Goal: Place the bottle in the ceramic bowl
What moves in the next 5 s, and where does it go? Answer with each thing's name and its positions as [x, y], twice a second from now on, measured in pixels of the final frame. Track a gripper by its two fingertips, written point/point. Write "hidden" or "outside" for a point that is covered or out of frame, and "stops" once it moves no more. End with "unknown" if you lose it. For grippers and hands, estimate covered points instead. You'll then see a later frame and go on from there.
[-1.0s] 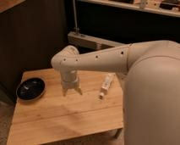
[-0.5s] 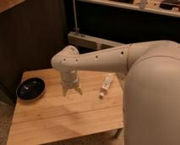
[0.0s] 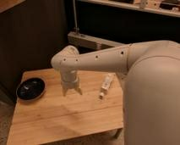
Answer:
robot's right gripper: [64, 94]/[81, 93] [64, 94]/[81, 93] [64, 94]/[81, 93] [70, 88]/[87, 88] [88, 77]/[104, 80] [96, 75]/[112, 78] [100, 78]/[114, 82] [102, 78]/[116, 82] [102, 80]/[115, 84] [97, 83]/[110, 87] [98, 87]/[107, 89]

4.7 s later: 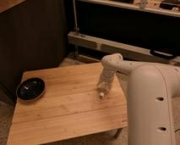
small clear plastic bottle with white cap: [106, 85] [104, 84] [95, 82] [75, 82] [56, 84] [46, 85] [44, 85] [38, 86] [29, 89] [29, 91] [31, 90]
robot's right gripper: [96, 84]/[109, 88] [100, 88]/[104, 89] [95, 85]/[96, 86] [76, 84]/[77, 83] [54, 86]/[55, 86] [50, 87]/[51, 86] [50, 87]/[51, 86] [42, 87]/[43, 86] [31, 92]/[32, 91] [29, 97]/[37, 89] [27, 99]/[41, 86]

